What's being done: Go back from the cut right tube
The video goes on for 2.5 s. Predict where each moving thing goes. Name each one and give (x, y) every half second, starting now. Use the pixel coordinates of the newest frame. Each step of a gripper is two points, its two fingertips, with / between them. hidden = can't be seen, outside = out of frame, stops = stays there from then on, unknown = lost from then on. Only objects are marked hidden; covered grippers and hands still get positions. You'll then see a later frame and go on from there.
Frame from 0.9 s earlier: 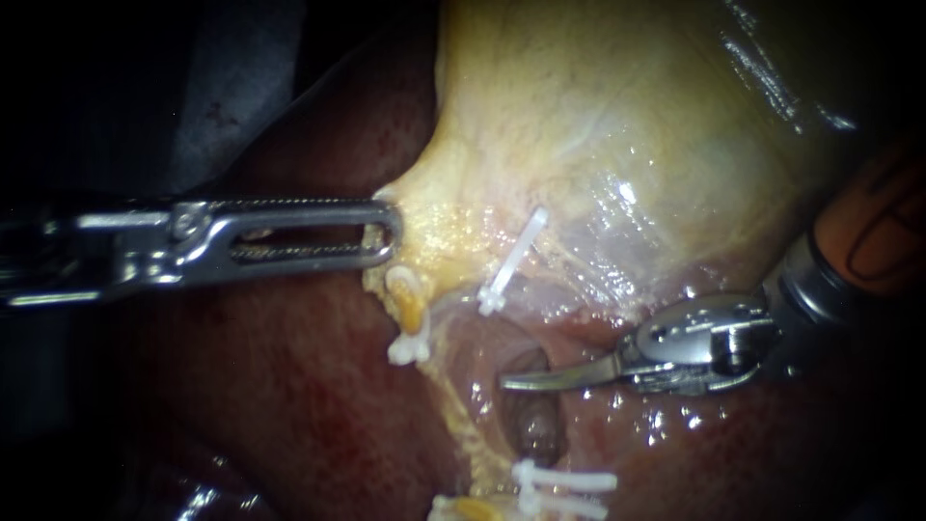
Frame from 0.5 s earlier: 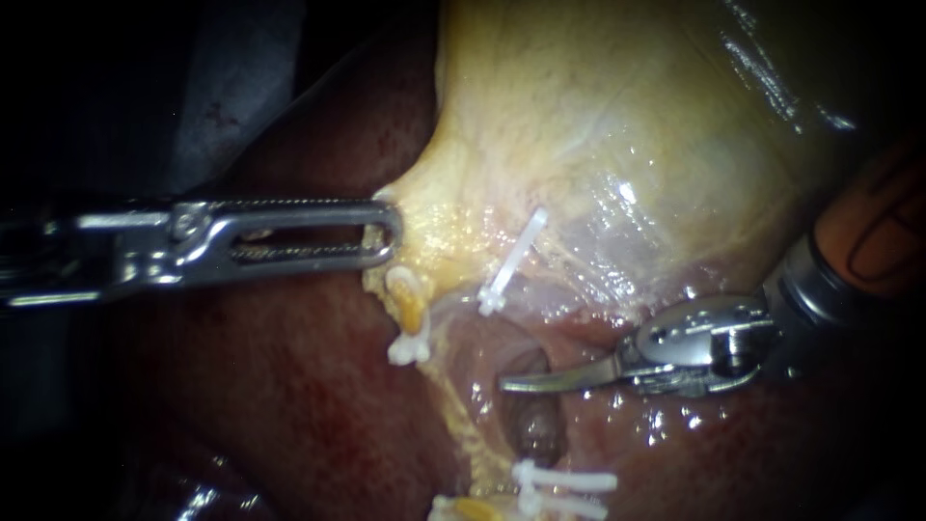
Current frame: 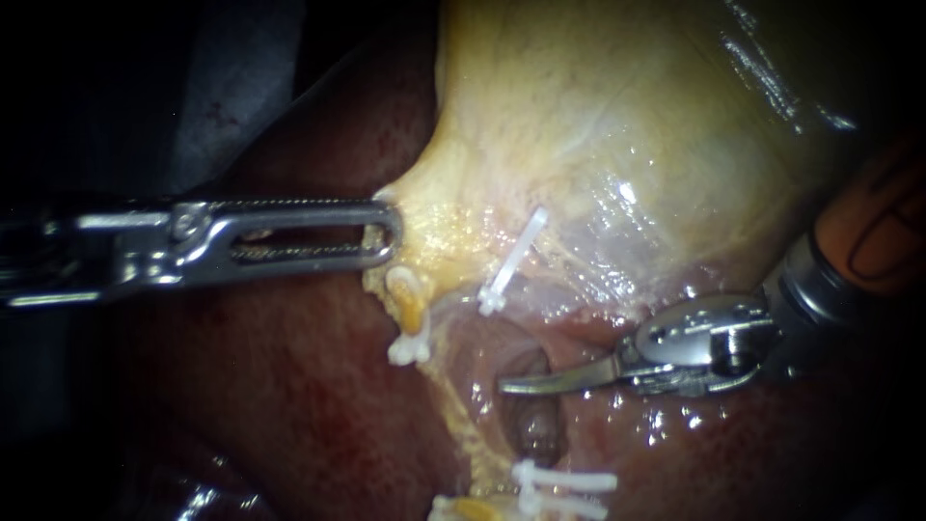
yellow gallbladder: (615, 152) (615, 152) (615, 152) (615, 152) (619, 153) (634, 159)
left gripper: (401, 233)/(389, 240) (401, 233)/(389, 240) (400, 233)/(388, 240) (400, 233)/(388, 241) (413, 241)/(402, 247) (457, 265)/(446, 271)
right gripper: (501, 382)/(501, 388) (499, 375)/(511, 424) (572, 329)/(587, 388) (636, 280)/(656, 353) (657, 234)/(689, 328) (657, 236)/(689, 330)

